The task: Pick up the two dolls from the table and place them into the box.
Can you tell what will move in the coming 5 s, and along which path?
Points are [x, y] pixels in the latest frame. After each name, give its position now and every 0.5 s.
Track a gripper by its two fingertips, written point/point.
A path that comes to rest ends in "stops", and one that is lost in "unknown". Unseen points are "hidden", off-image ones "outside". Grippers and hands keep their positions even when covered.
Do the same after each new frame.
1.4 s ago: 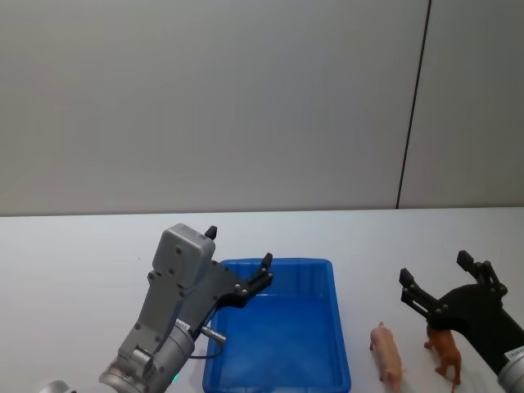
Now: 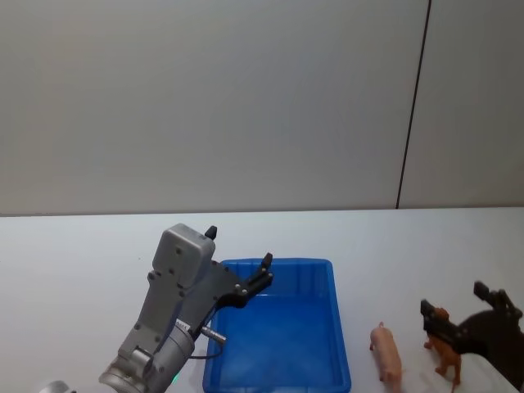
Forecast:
brown toy lion: [443, 345] [443, 345] [443, 345] [441, 333] [425, 294] [375, 262] [322, 278] [279, 314] [271, 322] stops
right gripper: [424, 302]/[478, 284] [426, 320]/[471, 306] [428, 338]/[463, 328] [431, 337]/[457, 328] [418, 302]/[439, 290] [369, 272]/[388, 258] [325, 273]/[349, 253] [294, 284]/[331, 258] [316, 300]/[357, 275] [350, 318]/[394, 295] [374, 351]/[419, 332]

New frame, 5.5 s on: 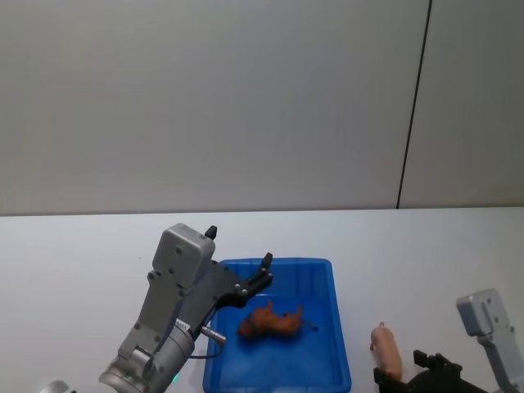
brown toy lion: [271, 322] [271, 322] [271, 322] [271, 322] [266, 318] [259, 312] stops
pink toy pig: [386, 356] [387, 344] [385, 309] [348, 273] [325, 293] [311, 350] [308, 361] stops
left gripper: [214, 228]/[269, 255] [214, 228]/[269, 255] [214, 228]/[269, 255] [214, 228]/[269, 255] [214, 228]/[269, 255] [214, 228]/[269, 255] [213, 228]/[269, 255] [206, 235]/[262, 261] [170, 265]/[228, 286] [135, 302]/[194, 318] [115, 334]/[173, 345]
right gripper: [377, 371]/[416, 354] [381, 352]/[403, 342] [383, 319]/[404, 311] [347, 286]/[366, 275] [320, 282]/[346, 263] [299, 297]/[338, 267] [325, 304]/[368, 272] [356, 309]/[400, 277] [363, 310]/[407, 279] [367, 311]/[412, 280] [368, 310]/[413, 279]

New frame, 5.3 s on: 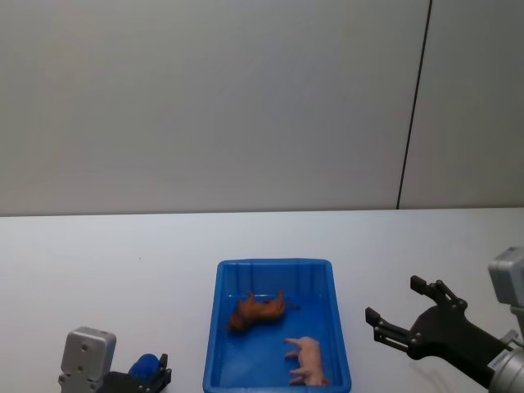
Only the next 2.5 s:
rounded blue toy: [147, 374] [147, 374] [151, 370] [162, 330] [195, 332] [233, 347]
left gripper: [107, 347]/[165, 355] [127, 349]/[171, 357] [144, 347]/[175, 354] [160, 307]/[184, 314] [197, 271]/[231, 285] [241, 238]/[287, 261]

